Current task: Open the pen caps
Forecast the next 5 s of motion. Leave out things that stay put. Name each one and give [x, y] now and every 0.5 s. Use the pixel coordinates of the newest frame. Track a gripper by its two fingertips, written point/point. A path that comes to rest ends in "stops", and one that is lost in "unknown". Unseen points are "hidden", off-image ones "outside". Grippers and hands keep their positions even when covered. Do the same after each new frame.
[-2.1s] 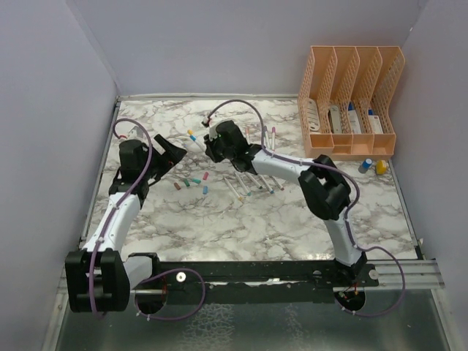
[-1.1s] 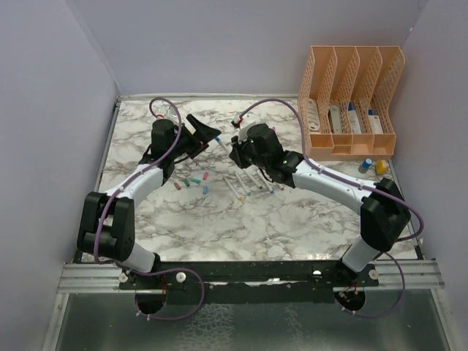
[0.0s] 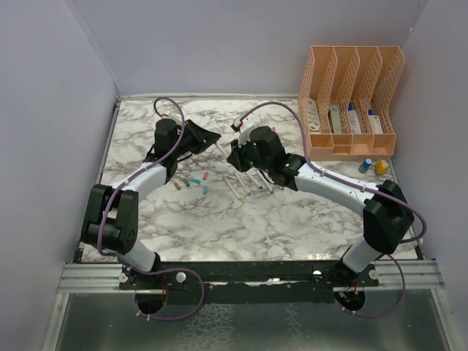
white pen with blue tip: [223, 151] [224, 153] [229, 157] [235, 161] [248, 167] [278, 175] [287, 172] [288, 176] stops
blue pen cap: [216, 143] [216, 142] hidden hidden [223, 132] [215, 147] [213, 169] [212, 177] stops
robot's left gripper: [218, 137]/[219, 135] [219, 136]/[220, 134] [225, 137]/[227, 136] [226, 140]/[228, 139] [224, 121]/[226, 119] [217, 148]/[219, 147] [216, 167]/[218, 166] [214, 174]/[216, 173] [211, 179]/[215, 177] [204, 173]/[215, 170] [185, 154]/[206, 146]
robot's right gripper: [228, 158]/[230, 157] [220, 160]/[235, 150] [216, 155]/[226, 149] [222, 153]/[223, 153] [238, 168]/[240, 167] [273, 163]/[274, 163] [286, 162]/[288, 162] [286, 167]/[288, 167] [284, 171]/[286, 171] [279, 172]/[288, 171] [258, 138]/[269, 136]

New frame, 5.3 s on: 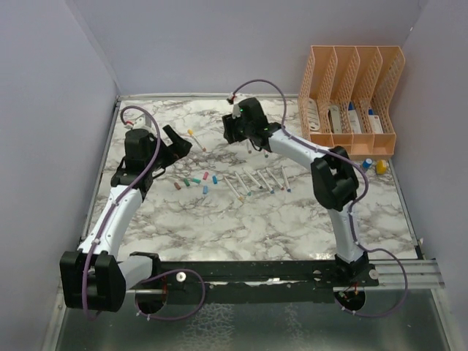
white pen body of yellow marker: [198, 142] [198, 142] [198, 142] [198, 143] [201, 146] [211, 138] [223, 135] [228, 141] [227, 145] [228, 148] [229, 152]
yellow pen cap: [190, 132] [190, 132] [190, 132] [191, 132] [194, 136] [203, 128] hidden hidden hidden hidden hidden
robot's left gripper: [171, 155]/[191, 144] [165, 160]/[185, 150] [164, 165]/[183, 154] [161, 164]/[180, 153] [162, 163]/[181, 151] [172, 152]/[186, 139] [202, 135]/[215, 123] [215, 137]/[226, 126] [220, 134]/[226, 128] [225, 129]/[226, 128] [228, 133]/[229, 132]
robot's right gripper: [225, 136]/[236, 131] [202, 146]/[211, 139] [192, 154]/[200, 146] [194, 151]/[199, 147] [198, 148]/[199, 148] [216, 144]/[218, 143] [233, 145]/[234, 145] [234, 148]/[235, 147] [232, 150]/[233, 150] [232, 153]/[233, 152] [223, 150]/[236, 143]

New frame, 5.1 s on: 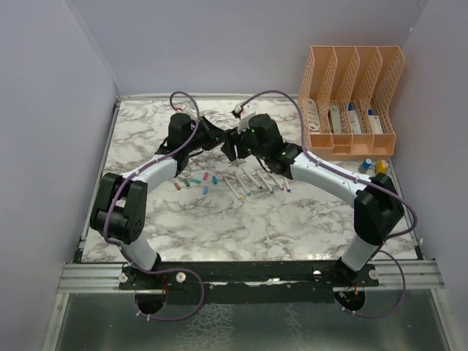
white pen body of yellow marker: [229, 153] [234, 155] [242, 160] [262, 169] [292, 167] [301, 170] [300, 170] [297, 173] [294, 173] stops
robot's left gripper: [230, 135]/[231, 134] [235, 135]/[236, 134] [234, 135]/[235, 134] [220, 125]/[222, 124] [211, 162]/[213, 161] [203, 161]/[204, 160] [198, 166]/[200, 165] [194, 171]/[199, 168] [184, 154]/[196, 148] [179, 149]/[192, 142] [176, 148]/[195, 137]
robot's right gripper: [222, 149]/[234, 142] [224, 151]/[230, 147] [228, 150]/[230, 150] [250, 169]/[252, 168] [288, 158]/[291, 157] [298, 162]/[300, 162] [297, 161]/[299, 161] [294, 165]/[296, 165] [291, 172]/[293, 172] [288, 170]/[294, 170] [282, 152]/[297, 152]

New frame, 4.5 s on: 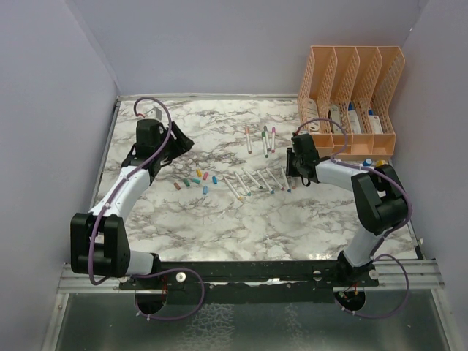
white pen with orange tip: [249, 142] [249, 142] [249, 142] [249, 142] [249, 142] [249, 143] [239, 144] [228, 154] [222, 156] [222, 157] [224, 159]
orange pen cap: [247, 130] [247, 130] [247, 130] hidden hidden hidden hidden [220, 146] [215, 148] [215, 148] hidden
robot's left gripper: [179, 149]/[192, 142] [175, 148]/[194, 137] [182, 152]/[199, 142] [183, 155]/[200, 145] [183, 159]/[201, 148] [184, 158]/[201, 148] [199, 160]/[212, 148] [213, 147]/[226, 137] [216, 145]/[223, 138] [219, 143]/[220, 142] [222, 145]/[223, 144]
robot's right gripper: [288, 170]/[294, 170] [284, 156]/[297, 156] [256, 133]/[274, 130] [237, 141]/[253, 137] [240, 146]/[252, 142] [247, 146]/[248, 146] [246, 151]/[247, 151] [229, 156]/[229, 156] [223, 159]/[224, 159] [224, 162]/[225, 161] [218, 164]/[229, 156]

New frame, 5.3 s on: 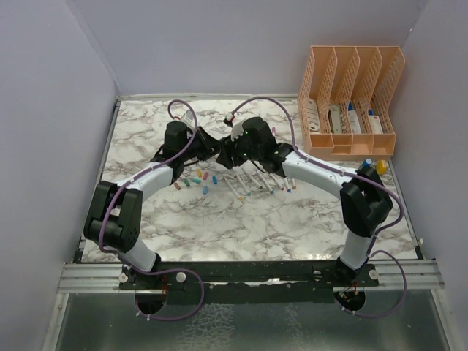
white pen with orange tip: [227, 161] [230, 161] [246, 181] [275, 173] [292, 162] [298, 167] [299, 175] stops
orange pen cap: hidden hidden [214, 131] [206, 161] [189, 162] [188, 169] [189, 173] stops
robot's left gripper: [225, 146]/[226, 146] [226, 145]/[227, 145] [217, 126]/[219, 125] [207, 159]/[208, 158] [189, 160]/[190, 159] [186, 165]/[188, 164] [182, 169]/[189, 165] [179, 152]/[188, 147] [180, 155]/[189, 150] [177, 156]/[196, 145] [180, 156]/[198, 145]
robot's right gripper: [217, 161]/[225, 155] [221, 159]/[222, 158] [237, 178]/[238, 177] [266, 167]/[268, 167] [287, 157]/[289, 156] [295, 158]/[297, 158] [297, 167]/[299, 167] [298, 171]/[300, 171] [293, 169]/[303, 170] [285, 147]/[299, 147] [272, 136]/[283, 135]

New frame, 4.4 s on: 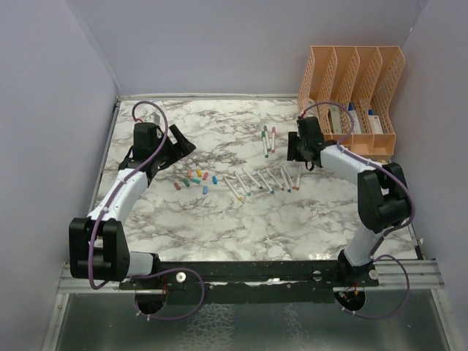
white pen with pink cap: [273, 140] [273, 140] [273, 140] [274, 140] [276, 138] [260, 139] [232, 149] [225, 156] stops
robot's left gripper: [177, 156]/[194, 146] [180, 156]/[198, 145] [180, 156]/[198, 145] [180, 158]/[198, 146] [182, 157]/[199, 146] [198, 150]/[212, 139] [211, 147]/[224, 137] [213, 145]/[223, 137] [218, 142]/[221, 140] [219, 141]/[221, 140] [222, 140]/[223, 139]
robot's right gripper: [290, 156]/[302, 156] [273, 135]/[285, 135] [271, 134]/[279, 134] [272, 138]/[278, 138] [276, 139]/[278, 139] [260, 130]/[261, 130] [226, 152]/[227, 151] [220, 155]/[222, 154] [218, 155]/[220, 154] [213, 158]/[224, 151] [211, 155]/[221, 148]

